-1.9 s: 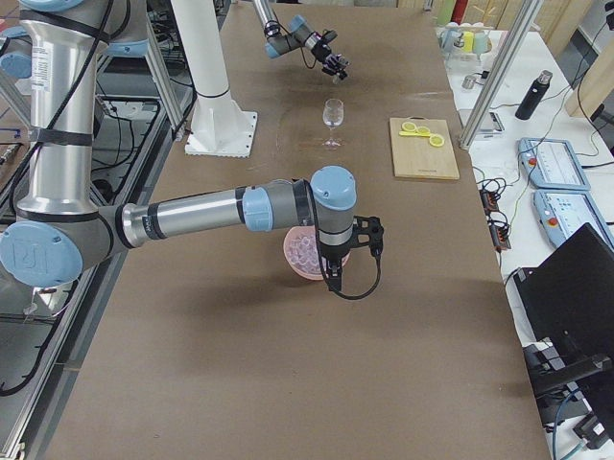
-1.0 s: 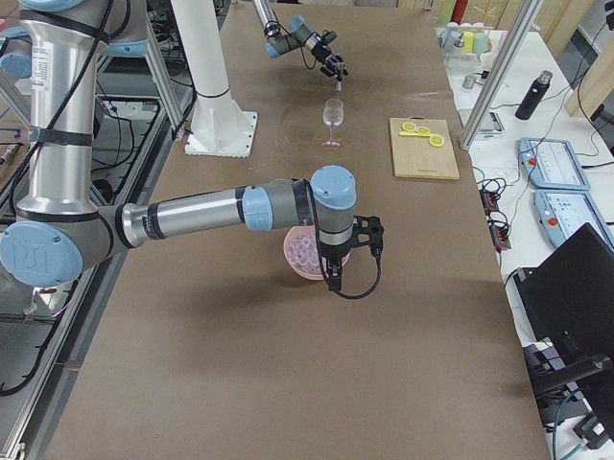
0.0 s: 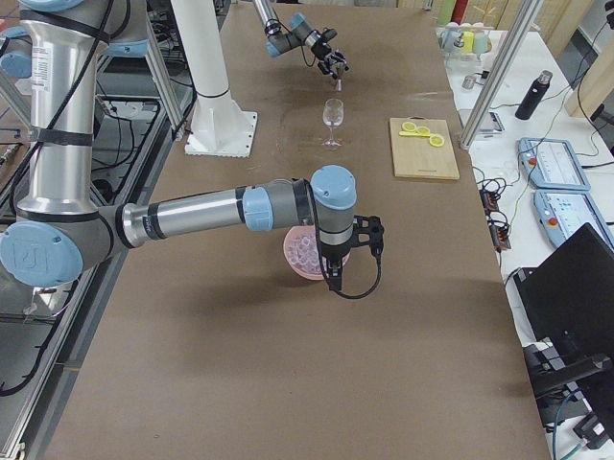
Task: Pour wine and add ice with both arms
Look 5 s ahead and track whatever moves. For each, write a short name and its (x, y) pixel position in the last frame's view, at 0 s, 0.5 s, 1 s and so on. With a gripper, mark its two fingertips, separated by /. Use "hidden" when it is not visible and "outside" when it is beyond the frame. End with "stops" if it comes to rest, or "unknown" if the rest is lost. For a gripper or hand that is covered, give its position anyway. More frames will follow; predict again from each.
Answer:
robot's left gripper: (344, 75)/(334, 83) (347, 70)/(336, 78) (353, 61)/(341, 68) (361, 48)/(351, 55) (368, 25)/(359, 34) (362, 7)/(355, 18) outside/(343, 4) outside/(342, 0) stops
robot's right gripper: (333, 255)/(335, 287) (334, 255)/(335, 287) (334, 255)/(336, 286) (334, 255)/(336, 286) (334, 255)/(336, 286) (334, 255)/(336, 286) (335, 251)/(338, 282) (341, 230)/(344, 259) (338, 226)/(338, 251) (328, 231)/(326, 255) (325, 232)/(323, 252)

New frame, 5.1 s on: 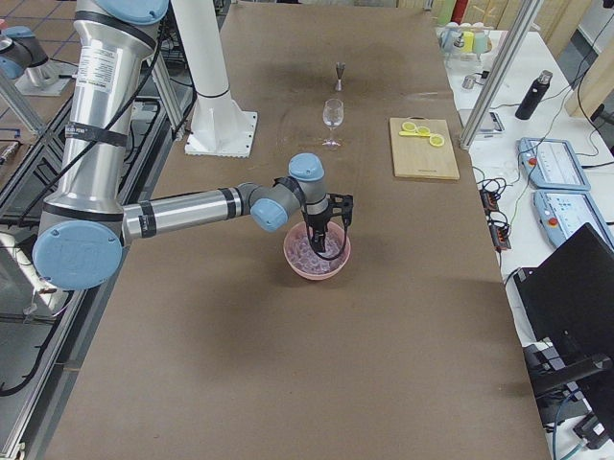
clear ice cube: (316, 258) (316, 258) (316, 258) (316, 258) (320, 243) (329, 210) (340, 168) (349, 128) (341, 108) (336, 97) (333, 98)
robot's right gripper: (324, 233)/(322, 253) (320, 240)/(318, 257) (317, 246)/(315, 260) (316, 249)/(315, 258) (318, 240)/(318, 247) (337, 204)/(337, 210) (352, 163)/(352, 169) (346, 128)/(345, 133) (336, 104)/(334, 109) (335, 97)/(332, 101) (333, 100)/(329, 104)

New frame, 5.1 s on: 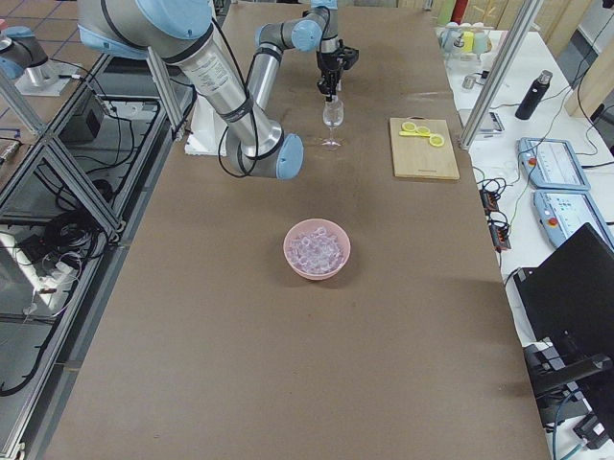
clear ice cube: (333, 99) (333, 98) (333, 108) (333, 120) stops
robot's left gripper: outside/(341, 1) outside/(341, 1) outside/(341, 1) outside/(341, 1) outside/(341, 1) outside/(336, 2) outside/(331, 2) stops
robot's right gripper: (332, 100)/(329, 104) (331, 98)/(328, 101) (333, 95)/(329, 101) (337, 87)/(328, 101) (344, 97)/(337, 111) (367, 129)/(365, 147) (370, 176)/(374, 198) (346, 237)/(352, 264) (311, 276)/(311, 307) (297, 302)/(297, 334) (298, 299)/(298, 331)

